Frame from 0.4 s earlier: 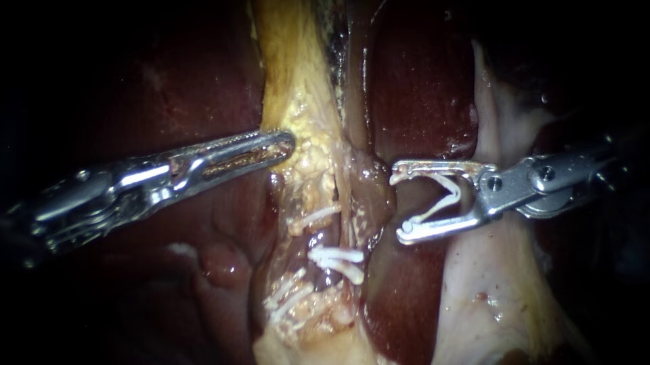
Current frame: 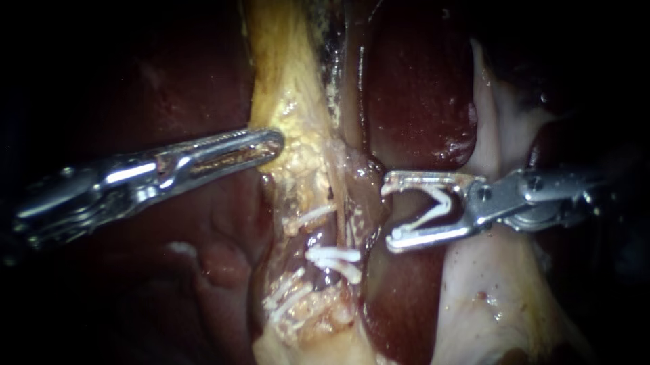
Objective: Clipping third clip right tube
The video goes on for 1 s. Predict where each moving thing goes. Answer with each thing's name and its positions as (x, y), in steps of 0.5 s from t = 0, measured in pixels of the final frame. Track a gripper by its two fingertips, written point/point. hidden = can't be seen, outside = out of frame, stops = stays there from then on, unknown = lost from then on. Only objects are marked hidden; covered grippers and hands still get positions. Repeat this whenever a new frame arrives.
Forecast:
white surgical clip: (420, 208) (360, 219) (334, 239)
yellowish gallbladder tissue: (298, 104) (271, 100) (270, 101)
left gripper: (278, 134)/(282, 143) (227, 132)/(232, 142) (225, 134)/(230, 144)
right gripper: (384, 180)/(389, 244) (331, 202)/(331, 244) (306, 225)/(312, 265)

